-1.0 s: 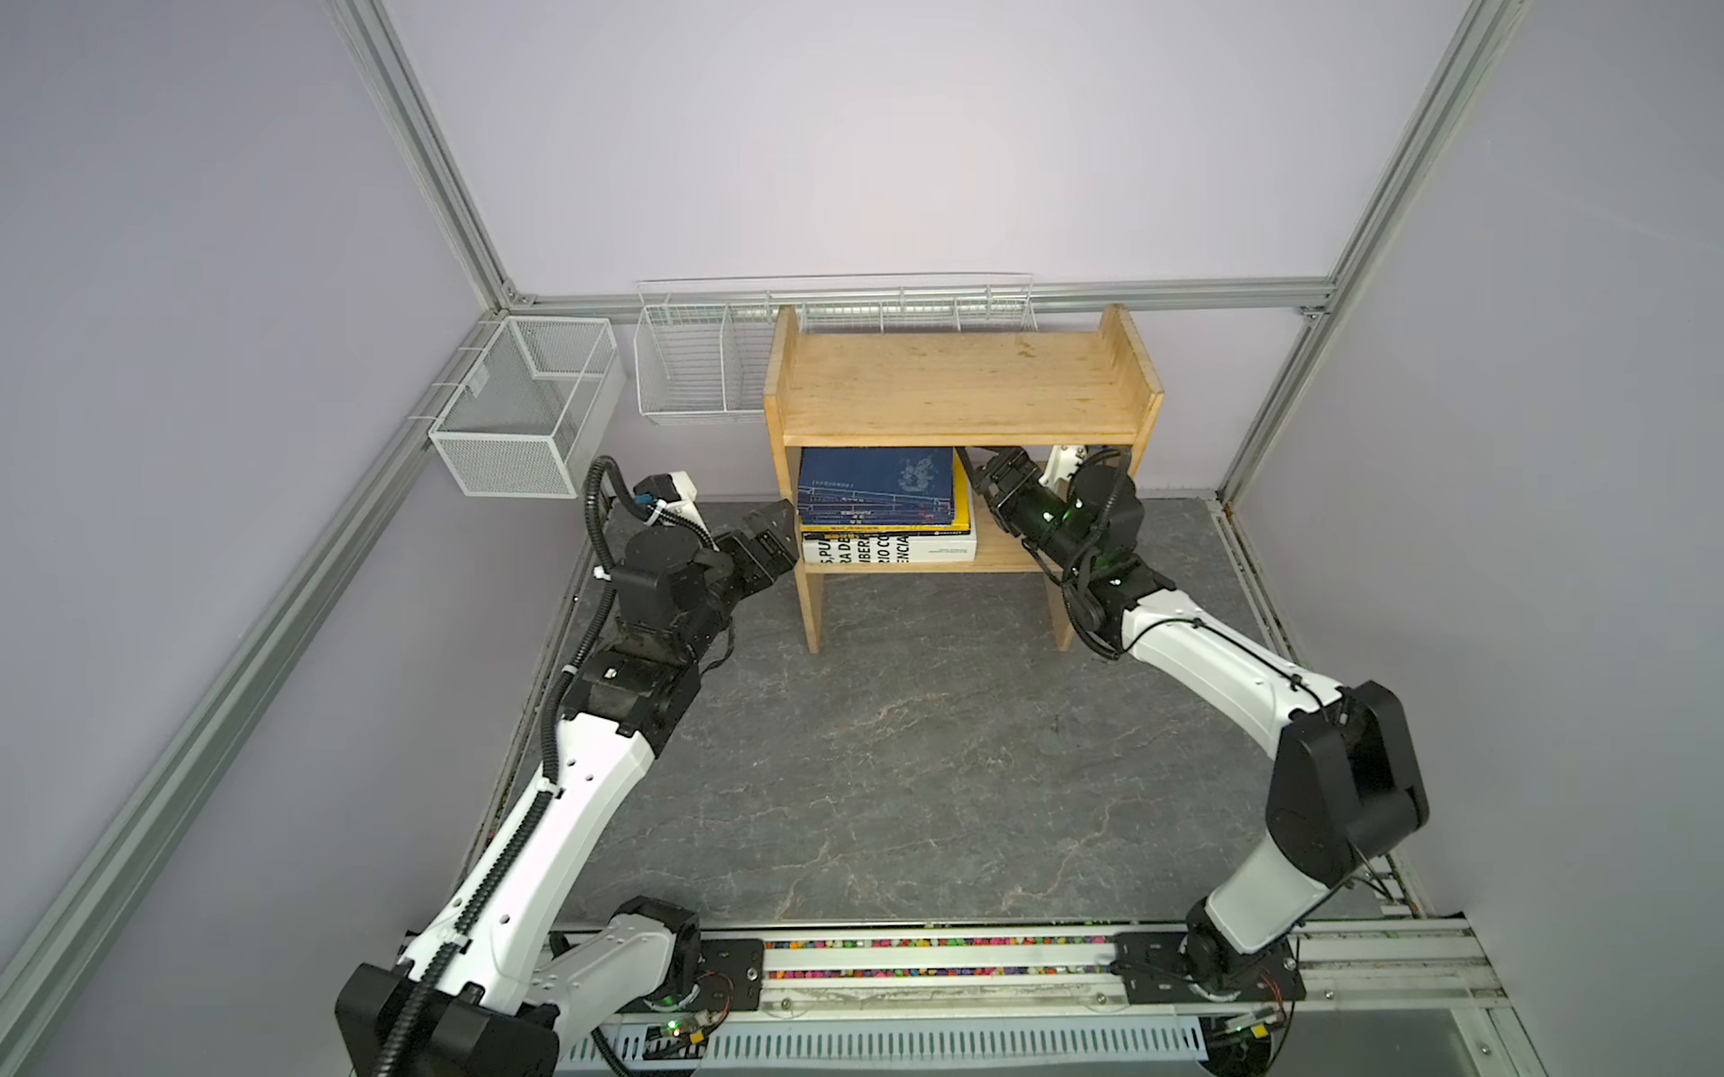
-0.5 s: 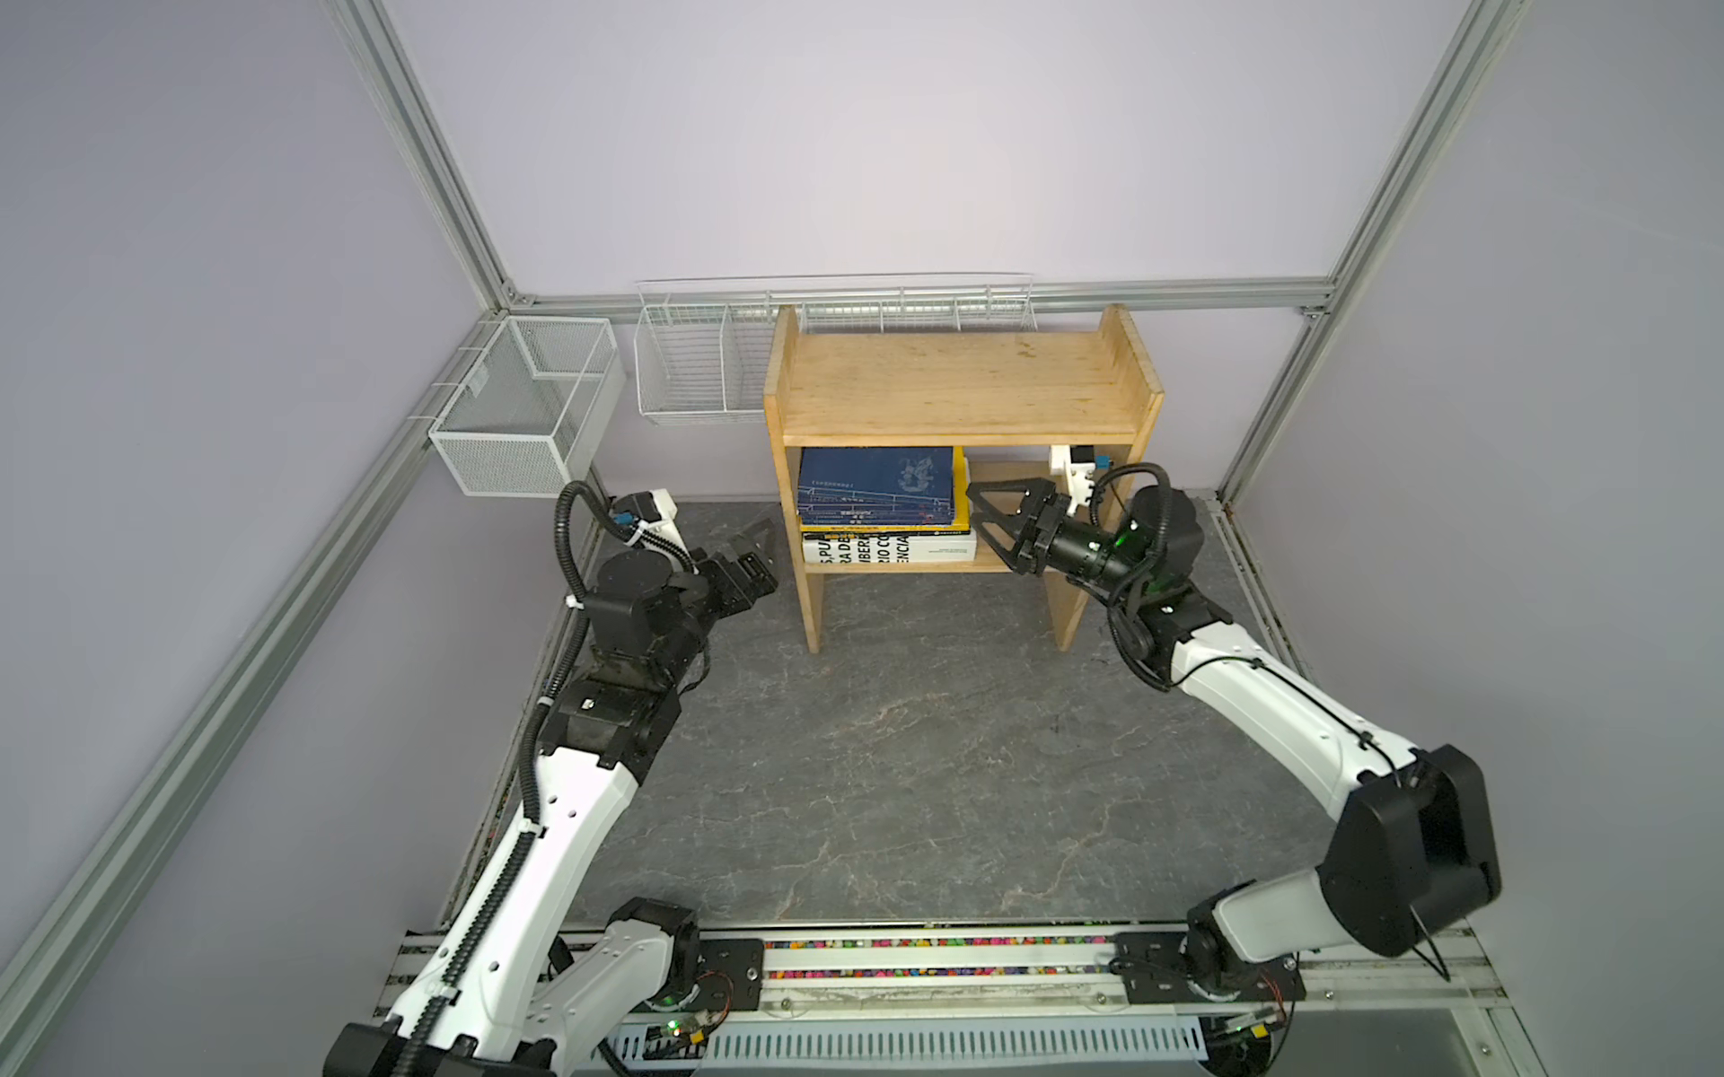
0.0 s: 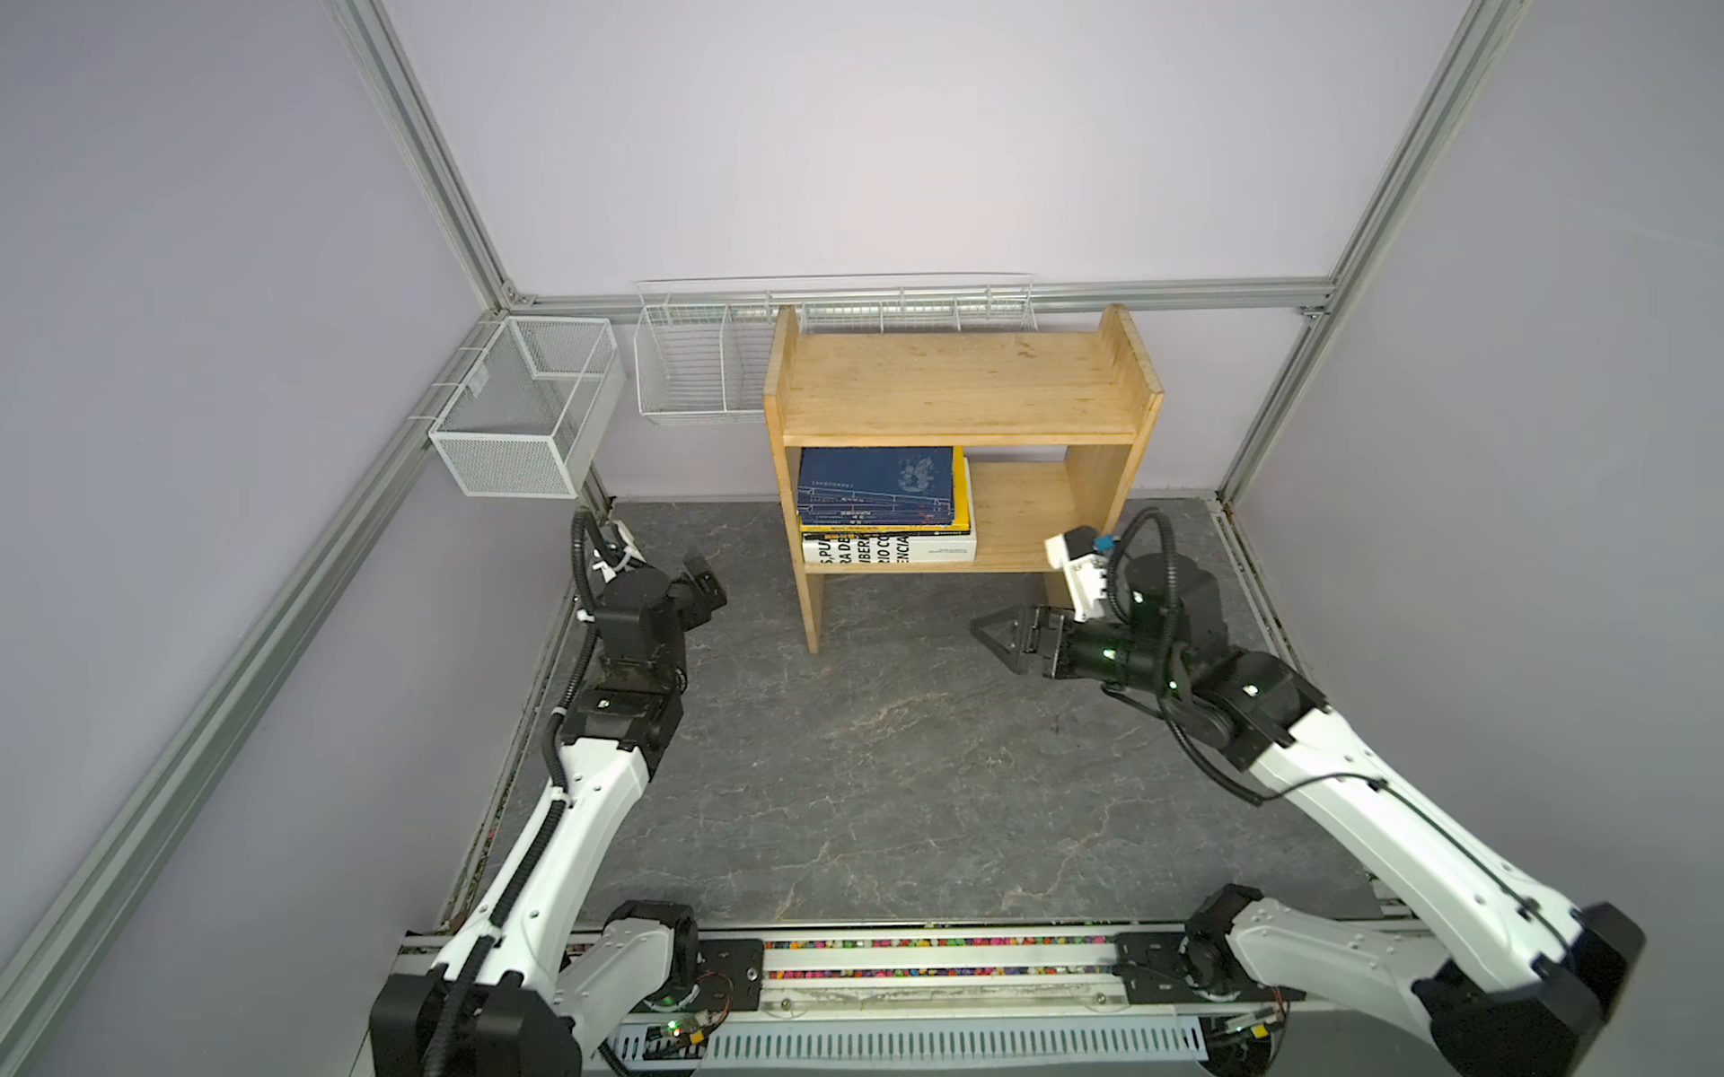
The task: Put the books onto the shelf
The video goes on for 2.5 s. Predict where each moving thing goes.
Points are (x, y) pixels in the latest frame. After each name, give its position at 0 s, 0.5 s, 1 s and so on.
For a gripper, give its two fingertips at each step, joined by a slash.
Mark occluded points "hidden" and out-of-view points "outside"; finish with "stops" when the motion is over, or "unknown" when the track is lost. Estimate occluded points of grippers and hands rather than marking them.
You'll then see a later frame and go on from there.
robot's left gripper: (618, 585)/(693, 553) (636, 648)/(707, 629) stops
robot's right gripper: (976, 625)/(1017, 627) (1171, 638)/(1250, 654) (1199, 656)/(1274, 676) (1145, 652)/(1207, 661) (1135, 638)/(1196, 644) (1133, 639)/(1193, 644)

